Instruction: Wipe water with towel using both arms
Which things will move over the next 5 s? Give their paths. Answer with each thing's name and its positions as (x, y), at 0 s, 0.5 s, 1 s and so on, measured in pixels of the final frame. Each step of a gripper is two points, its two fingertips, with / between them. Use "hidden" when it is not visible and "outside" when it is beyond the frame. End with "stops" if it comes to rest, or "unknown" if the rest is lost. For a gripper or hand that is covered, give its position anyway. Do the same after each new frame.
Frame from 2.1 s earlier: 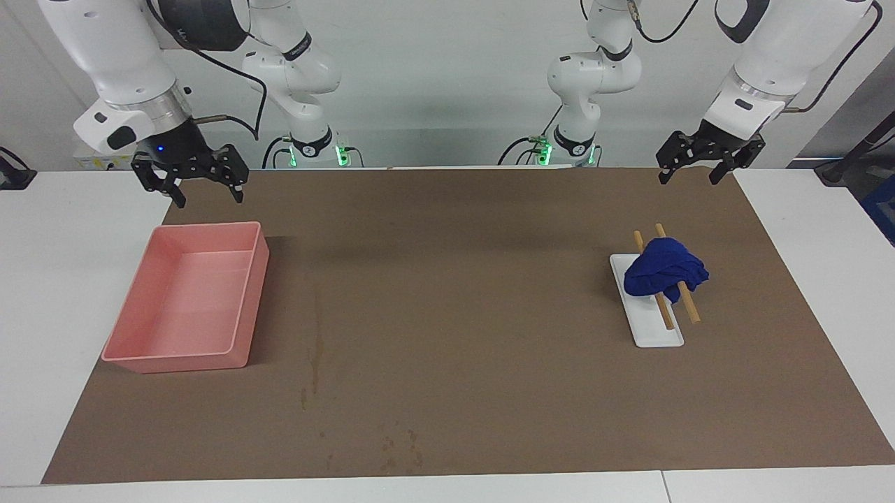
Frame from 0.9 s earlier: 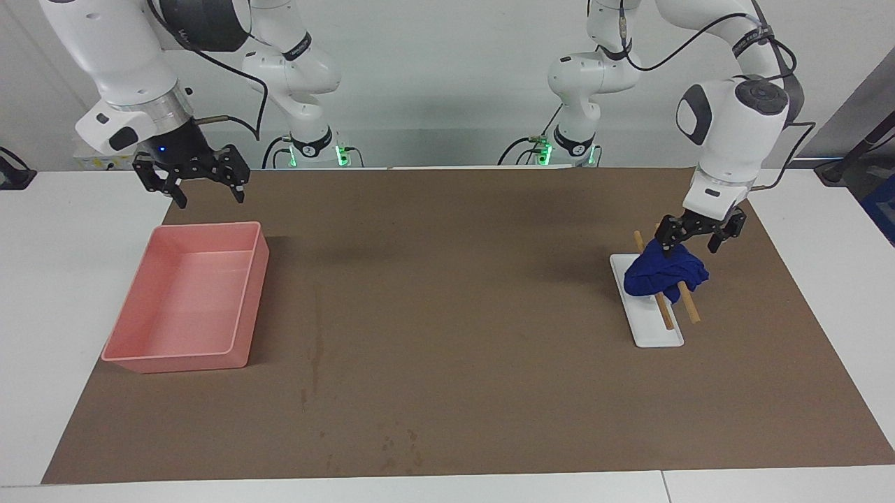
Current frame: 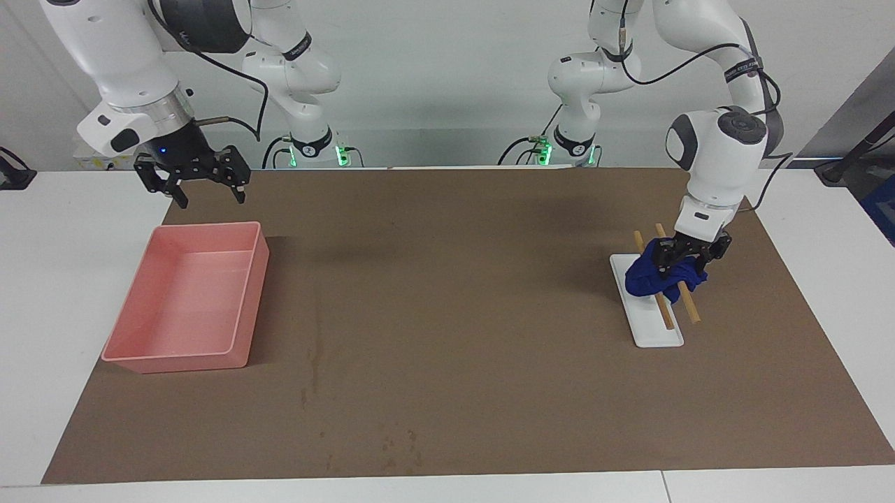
blue towel: (666, 270) (667, 271) (672, 266) (651, 257) (601, 251) (543, 239) (481, 220) (428, 205) (418, 211) (418, 211) (404, 210)
robot's left gripper: (668, 280)/(695, 276) (677, 280)/(691, 278) (684, 269)/(694, 267) (671, 256)/(676, 253) (619, 249)/(618, 243) (562, 234)/(559, 226) (493, 218)/(491, 211) (444, 199)/(445, 194) (438, 205)/(438, 199) (435, 205)/(435, 200) (419, 203)/(418, 198)
robot's right gripper: (187, 204)/(240, 200) (187, 204)/(240, 199) (191, 203)/(245, 198) (192, 203)/(246, 197) (196, 204)/(250, 195) (274, 204)/(323, 185) (320, 214)/(363, 193) (331, 219)/(374, 199) (308, 215)/(349, 206) (334, 217)/(354, 225) (384, 209)/(396, 227)

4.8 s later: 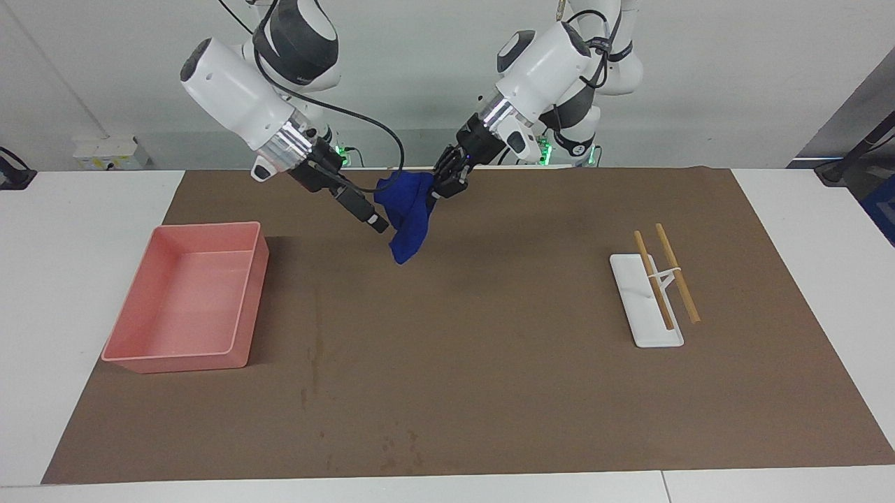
blue towel: (406, 211) (401, 210) (399, 203) (399, 201) (396, 199) (396, 199) (384, 207) (352, 225) (321, 243) (314, 267) (319, 295)
robot's left gripper: (426, 204)/(426, 199) (419, 205)/(418, 200) (410, 202)/(409, 198) (410, 203)/(410, 199) (410, 203)/(410, 199) (410, 204)/(410, 199) (433, 217)/(426, 197) (512, 252)/(508, 229) (579, 263)/(594, 245) (631, 230)/(673, 221) (659, 207)/(706, 205)
robot's right gripper: (370, 214)/(383, 230) (388, 202)/(401, 220) (384, 176)/(401, 193) (387, 181)/(398, 190) (387, 188)/(390, 189) (387, 188)/(390, 190) (382, 192)/(386, 193) (350, 208)/(356, 208) (310, 228)/(316, 226) (313, 275)/(318, 273) (309, 309)/(315, 307)

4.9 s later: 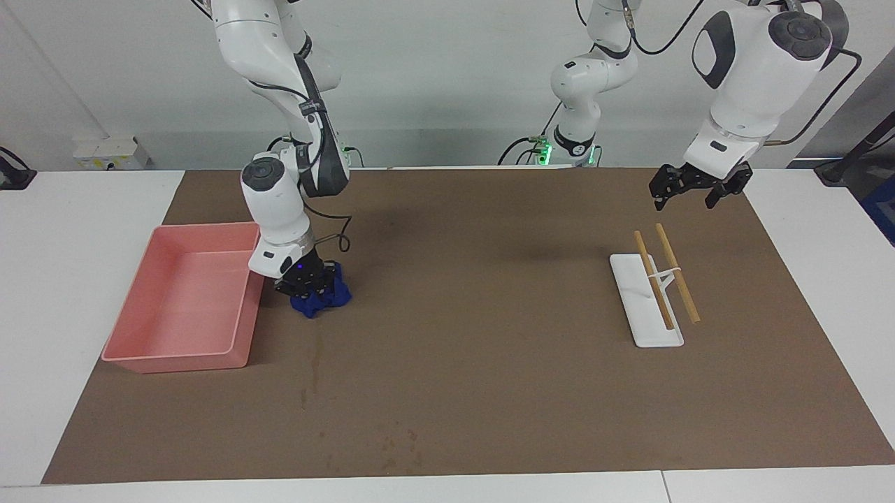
blue towel: (320, 291) (311, 315) (308, 338) (313, 360) (316, 372) (316, 373) (316, 373) (317, 369) (319, 358) (324, 325) (322, 294)
robot's left gripper: (661, 208)/(708, 205) (647, 207)/(692, 207) (661, 193)/(707, 193) (661, 181)/(708, 181) stops
robot's right gripper: (311, 305)/(317, 303) (294, 330)/(300, 327) (297, 367)/(303, 365) (308, 385)/(314, 383) (309, 395)/(315, 392) (310, 396)/(316, 393) (310, 394)/(316, 392) (312, 387)/(319, 385) (314, 381)/(320, 380) (320, 331)/(326, 330) (317, 309)/(323, 308)

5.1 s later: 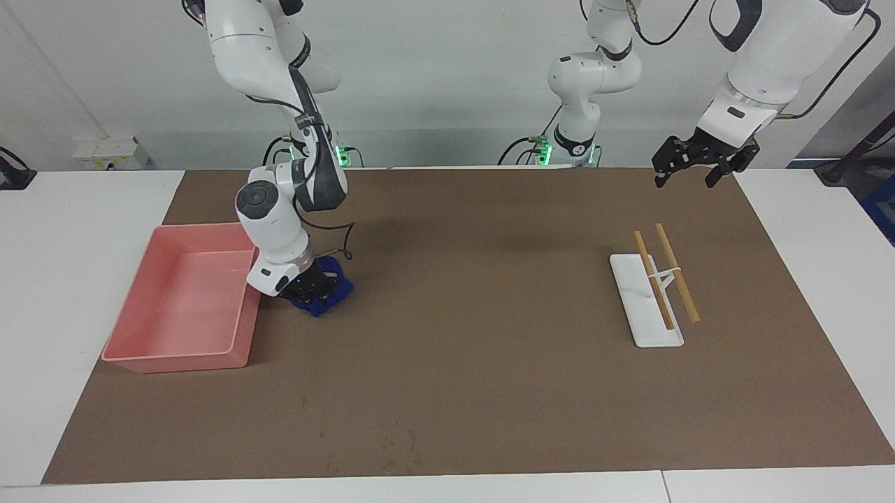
blue towel: (322, 288) (320, 277) (319, 266) (301, 252) (247, 216) (204, 237) (191, 259) (208, 278) (217, 292) stops
robot's right gripper: (316, 306)/(322, 304) (314, 292)/(319, 291) (309, 274)/(315, 273) (290, 245)/(296, 244) (227, 199)/(234, 198) (158, 207)/(166, 205) (178, 252)/(185, 250) (155, 254)/(199, 241) (149, 213)/(203, 198) (187, 187)/(241, 175) (182, 186)/(236, 175)

